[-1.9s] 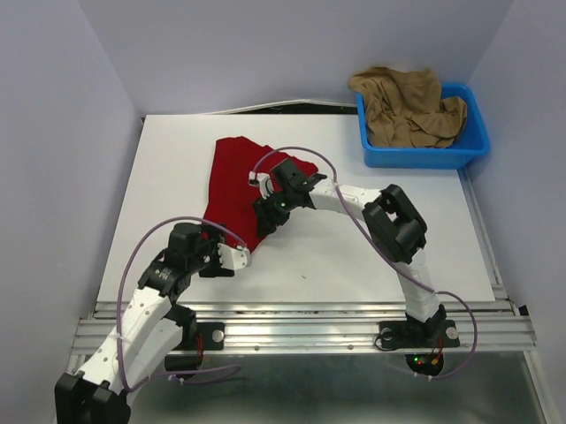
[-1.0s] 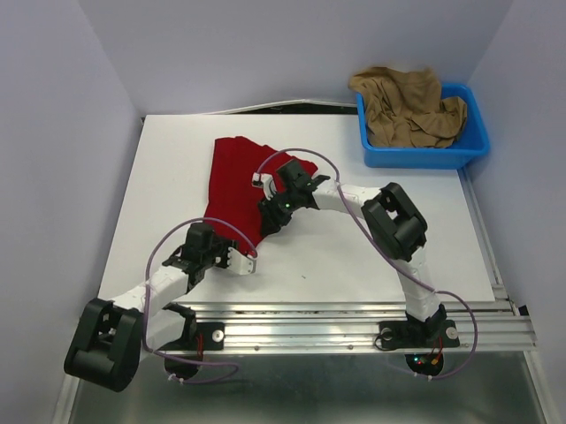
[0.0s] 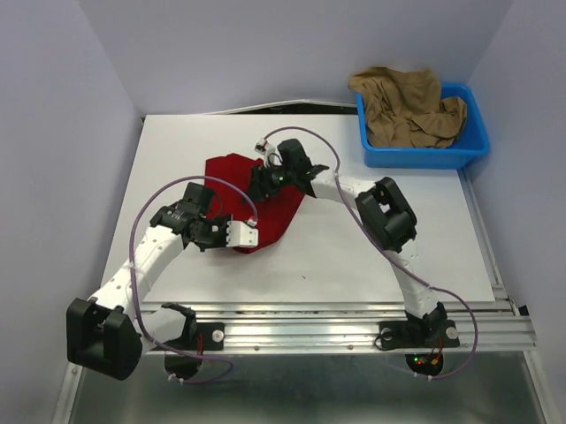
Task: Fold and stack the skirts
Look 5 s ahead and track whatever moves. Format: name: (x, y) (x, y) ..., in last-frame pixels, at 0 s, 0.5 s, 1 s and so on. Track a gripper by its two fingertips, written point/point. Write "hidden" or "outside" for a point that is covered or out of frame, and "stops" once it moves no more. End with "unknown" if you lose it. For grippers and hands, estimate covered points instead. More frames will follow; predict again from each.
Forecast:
red skirt: (252, 201) (237, 224) (245, 224) (244, 225) (243, 230) (243, 236) (243, 241) (244, 241) (245, 236) stops
robot's left gripper: (225, 240)/(225, 240) (228, 224)/(228, 224) (228, 239)/(228, 239) (231, 244)/(231, 244) (240, 227)/(240, 227) (240, 213)/(240, 213) (238, 225)/(238, 225) (240, 224)/(240, 224) (245, 200)/(247, 213) (234, 172)/(248, 183) (237, 236)/(258, 242)
robot's right gripper: (241, 202)/(250, 198) (226, 252)/(231, 244) (236, 206)/(248, 194) (242, 198)/(251, 189) (248, 214)/(250, 212) (250, 227)/(251, 225) (248, 227)/(252, 222) (253, 187)/(262, 183) (289, 175)/(303, 173) (310, 178)/(333, 170) (324, 187)/(349, 179)

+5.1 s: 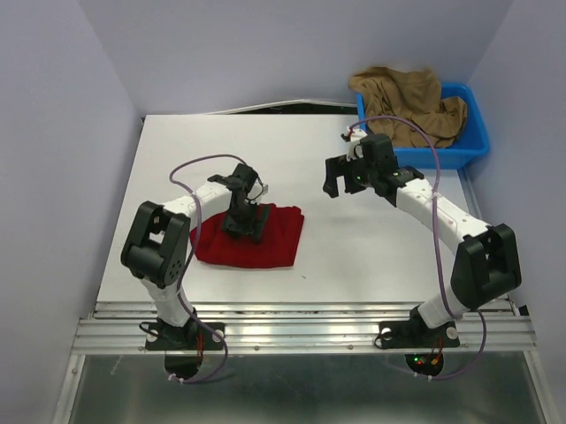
red skirt: (247, 237) (192, 200) (174, 181) (181, 164) (186, 158) stops
brown pleated skirt: (407, 110) (407, 110) (407, 110) (407, 110) (407, 110) (407, 110) (407, 110) (407, 110) (407, 109) (407, 105) (408, 93)
robot's left gripper: (237, 237)/(258, 242) (185, 201)/(209, 206) (160, 181)/(182, 188) (176, 161)/(196, 171) (178, 145)/(200, 155) (152, 96)/(188, 104) (195, 161)/(222, 165) (200, 163)/(226, 165) (204, 167)/(229, 168) (204, 164)/(230, 165) (203, 157)/(229, 159)
robot's right gripper: (325, 187)/(349, 179) (329, 193)/(352, 185) (328, 194)/(351, 185) (327, 196)/(349, 188) (328, 176)/(352, 169) (398, 100)/(427, 101) (422, 91)/(449, 97) (418, 107)/(442, 113) (429, 114)/(429, 114) (437, 80)/(437, 80) (464, 9)/(464, 9)

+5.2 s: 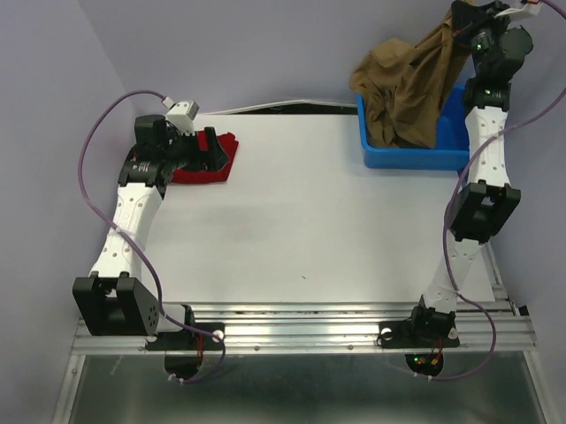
brown pleated skirt: (409, 87) (395, 125) (381, 168) (380, 166) (382, 144) (369, 97) (336, 188) (321, 227) stops
robot's left gripper: (203, 155)/(228, 157) (200, 158)/(227, 162) (204, 164)/(230, 169) (204, 165)/(230, 170) (204, 165)/(230, 170) (201, 160)/(228, 166) (199, 159)/(225, 177) (209, 201)/(228, 223) (229, 209)/(245, 227) (247, 190)/(264, 206) (250, 210)/(261, 221)
robot's right gripper: outside (406, 105)/(429, 98) (371, 117)/(393, 113) (367, 117)/(374, 116) (382, 71)/(382, 71) outside (316, 110)/(316, 110) (254, 209)/(261, 203) (312, 155)/(323, 150) (327, 222)/(330, 220) (335, 229)/(338, 228)

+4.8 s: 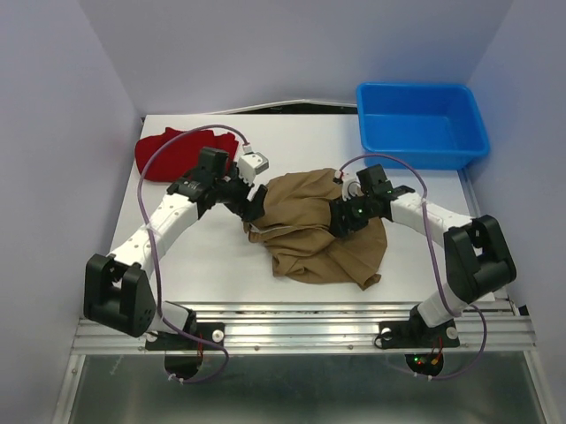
brown pleated skirt: (319, 226) (321, 218) (314, 196) (311, 187) (310, 187) (307, 189) stops
robot's left gripper: (247, 197)/(264, 214) (254, 212)/(254, 212) (259, 215)/(259, 215) (261, 214)/(261, 214) (260, 212)/(260, 212) (264, 210)/(264, 210) (267, 215)/(267, 215) stops
robot's right gripper: (328, 235)/(340, 229) (340, 201)/(340, 201) (325, 159)/(342, 148) (333, 178)/(343, 170) (339, 185)/(339, 185) (333, 225)/(337, 221) (327, 208)/(337, 198) (307, 219)/(316, 213) (313, 213)/(325, 206) (314, 208)/(327, 201) (313, 221)/(319, 218)

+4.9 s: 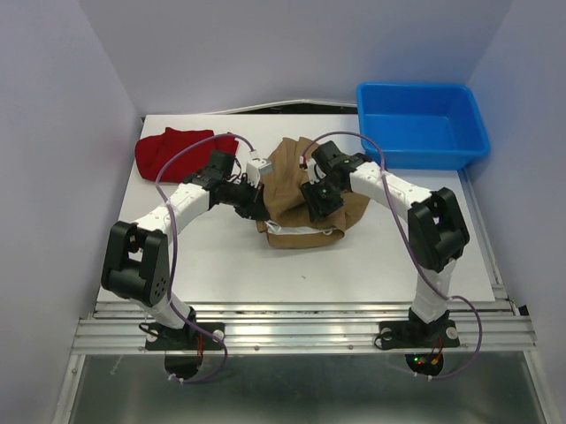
brown pleated skirt: (308, 193) (308, 193) (317, 181) (320, 185) (320, 185) (317, 186) (306, 194) (301, 198) stops
robot's left gripper: (270, 217)/(270, 217) (269, 217)/(269, 217) (252, 208)/(260, 211) (266, 205)/(278, 226) (286, 220)/(283, 243) (304, 233)/(296, 246) (268, 214)/(268, 214) (251, 208)/(251, 208) (248, 201)/(248, 201) stops
robot's right gripper: (312, 221)/(322, 216) (319, 218)/(319, 218) (359, 154)/(359, 154) (352, 185)/(352, 185) (356, 183)/(356, 183) (363, 180)/(363, 180) (376, 190)/(376, 190) (370, 190)/(386, 181) (361, 242)/(362, 218) (334, 261)/(327, 242) (323, 249)/(323, 249)

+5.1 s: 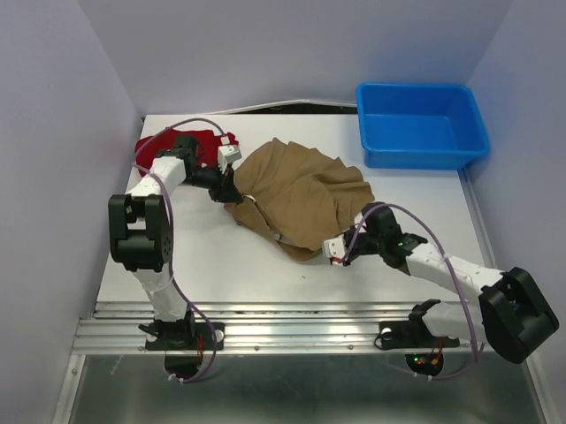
brown pleated skirt: (299, 195) (293, 193) (290, 193) (288, 192) (290, 189) (296, 176) (302, 148) (300, 175) (301, 145) (298, 158) (296, 200)
robot's left gripper: (242, 199)/(243, 200) (237, 222)/(240, 235) (225, 218)/(225, 245) (230, 221)/(225, 247) (245, 230)/(240, 244) (239, 198)/(239, 199) (228, 95)/(228, 96) (258, 123)/(258, 124) (218, 78)/(219, 78) (216, 111)/(217, 112) (216, 120)/(217, 121)
robot's right gripper: (323, 244)/(323, 244) (326, 218)/(326, 218) (328, 214)/(328, 214) (332, 209)/(332, 209) (333, 211)/(333, 211) (342, 192)/(342, 192) (370, 78)/(370, 78) (354, 93)/(354, 93) (370, 74)/(370, 74) (372, 87)/(372, 87) (372, 97)/(372, 97)

